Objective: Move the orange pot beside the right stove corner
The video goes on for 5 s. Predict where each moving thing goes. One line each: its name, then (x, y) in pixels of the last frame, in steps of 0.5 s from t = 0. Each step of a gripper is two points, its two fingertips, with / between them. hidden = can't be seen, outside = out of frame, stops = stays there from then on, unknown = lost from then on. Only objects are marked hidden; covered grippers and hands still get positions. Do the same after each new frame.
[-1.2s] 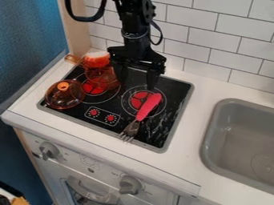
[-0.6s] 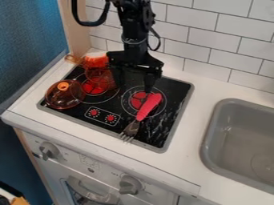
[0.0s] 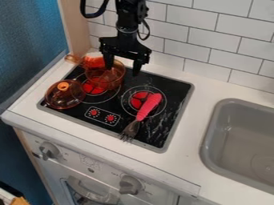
transparent orange pot: (102, 74) (102, 74) (101, 73) (99, 74) (103, 75) (124, 73) (164, 80) (194, 87) (196, 91) (195, 94) (195, 94)
black robot gripper: (108, 69)/(135, 76) (110, 73)/(130, 79) (115, 77)/(125, 80) (117, 78)/(123, 80) (122, 78)/(128, 80) (144, 78)/(150, 81) (183, 90)/(190, 93) (212, 101)/(218, 104) (210, 104)/(218, 109) (203, 105)/(219, 114) (197, 102)/(223, 117)

